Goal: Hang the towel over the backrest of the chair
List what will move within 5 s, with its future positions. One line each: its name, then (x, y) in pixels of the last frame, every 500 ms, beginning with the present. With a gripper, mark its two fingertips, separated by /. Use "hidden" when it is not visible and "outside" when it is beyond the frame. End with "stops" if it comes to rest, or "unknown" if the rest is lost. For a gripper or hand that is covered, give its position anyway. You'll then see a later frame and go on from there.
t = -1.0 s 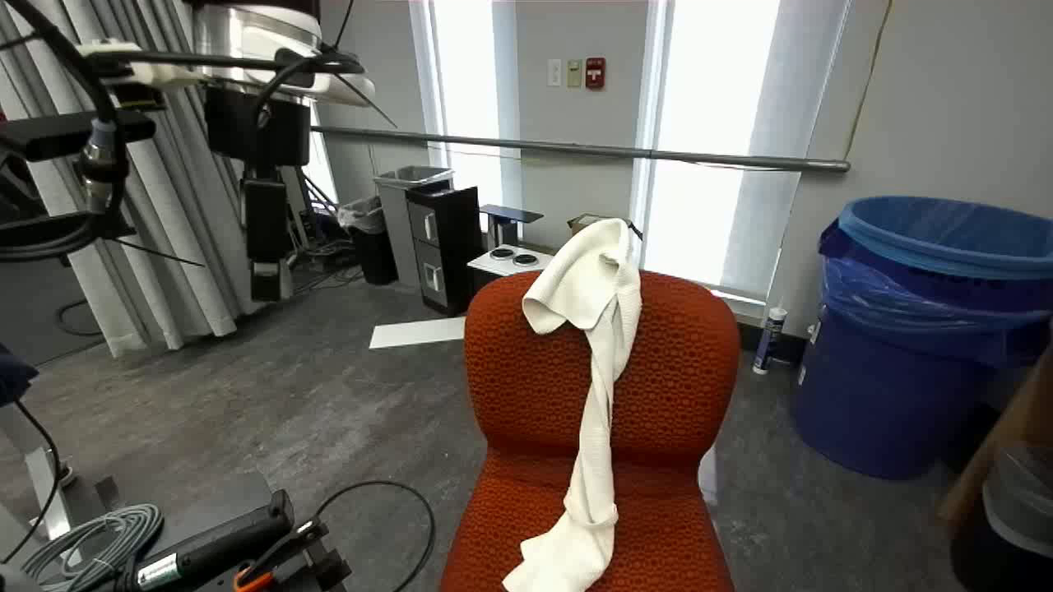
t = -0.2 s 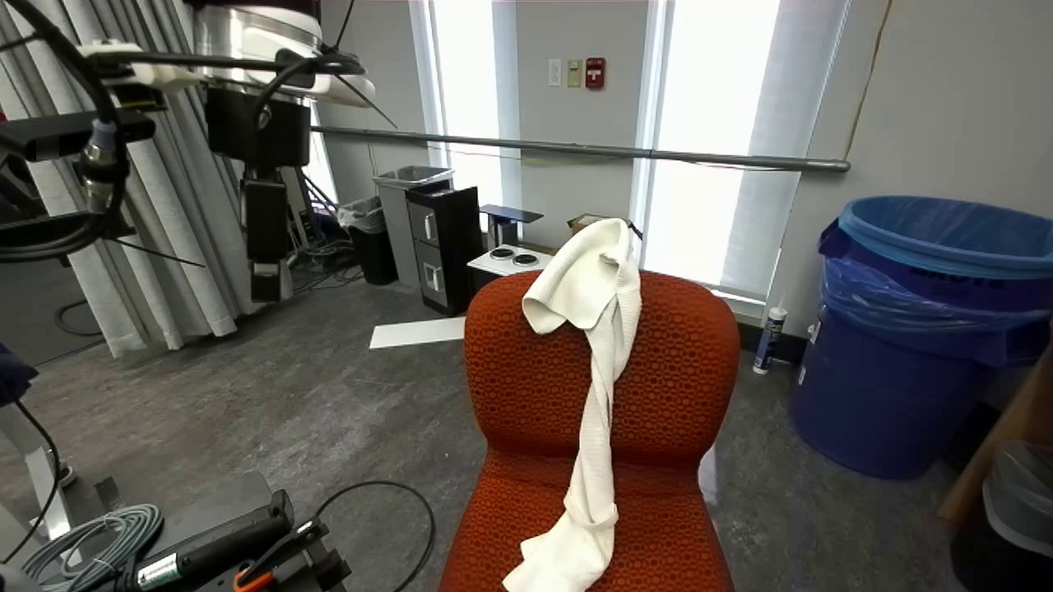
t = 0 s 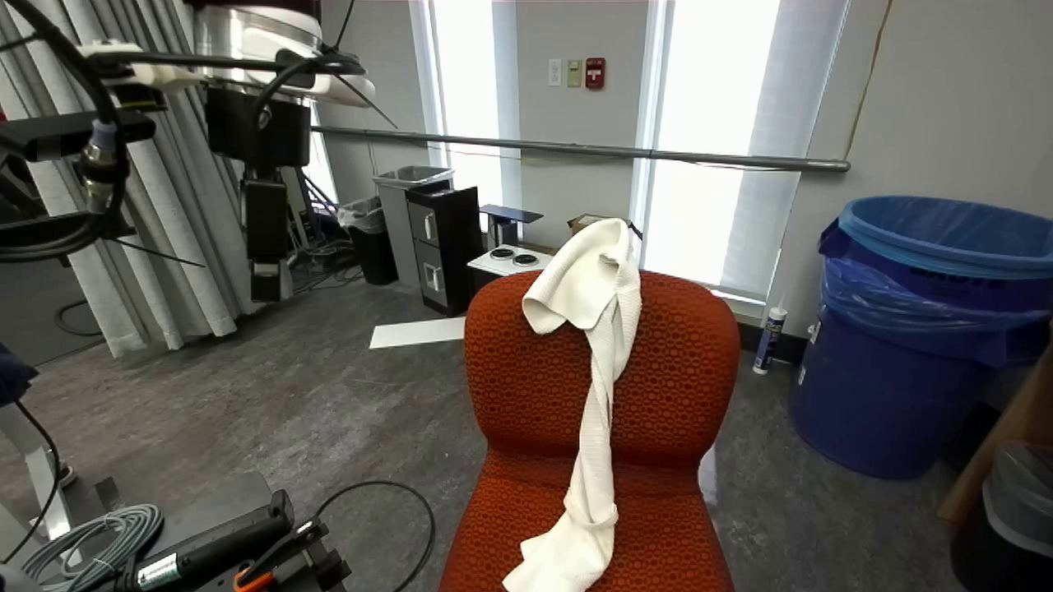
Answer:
gripper: (270, 298)/(266, 271) (275, 304)/(271, 278) (356, 327)/(344, 300) (462, 362)/(438, 335) (509, 374)/(481, 347) (512, 371)/(484, 345) (531, 370)/(502, 343) (600, 374)/(555, 355) (615, 362)/(568, 350) (627, 365)/(582, 356) (620, 362)/(577, 356)

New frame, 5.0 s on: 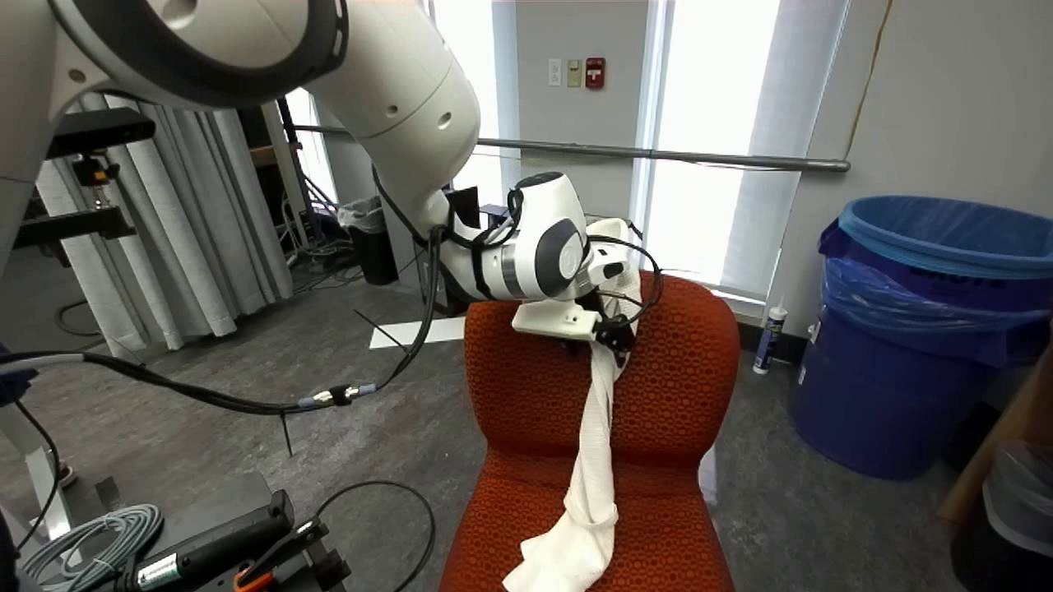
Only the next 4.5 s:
white towel: (596, 396) (599, 396) (601, 393) (603, 376) (617, 324) (624, 313) (626, 326) (626, 342) (624, 370) (624, 381)
gripper: (620, 362)/(577, 356) (632, 364)/(602, 359) (617, 351)/(615, 351) (626, 291)/(626, 291) (635, 192)/(635, 192) (652, 176)/(652, 176) (657, 204)/(657, 204) (654, 222)/(653, 222) (660, 224)/(632, 221) (674, 229)/(628, 224)

